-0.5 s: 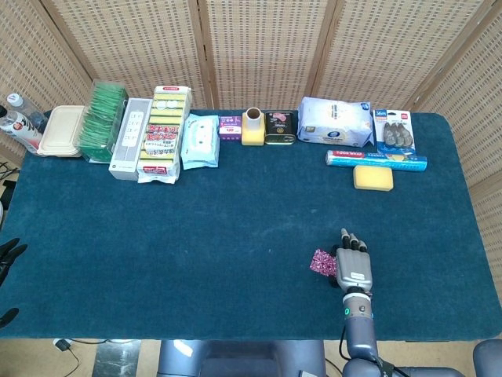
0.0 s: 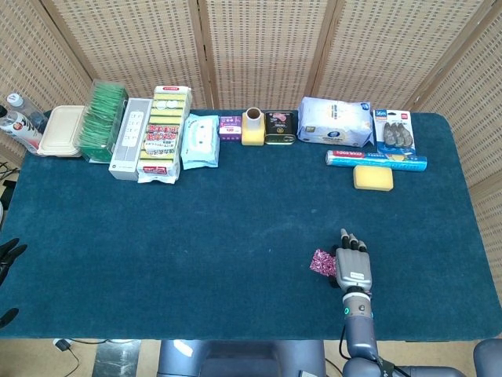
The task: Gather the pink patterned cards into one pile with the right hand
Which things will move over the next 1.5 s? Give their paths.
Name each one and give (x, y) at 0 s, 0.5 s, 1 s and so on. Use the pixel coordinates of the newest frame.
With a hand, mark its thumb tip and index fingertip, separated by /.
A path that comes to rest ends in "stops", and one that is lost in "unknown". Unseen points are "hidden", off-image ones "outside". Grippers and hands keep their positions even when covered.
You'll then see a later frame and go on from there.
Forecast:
right robot hand: (331, 277)/(333, 252) (330, 277)/(331, 249) (320, 273)/(319, 235) (337, 257)/(330, 212)

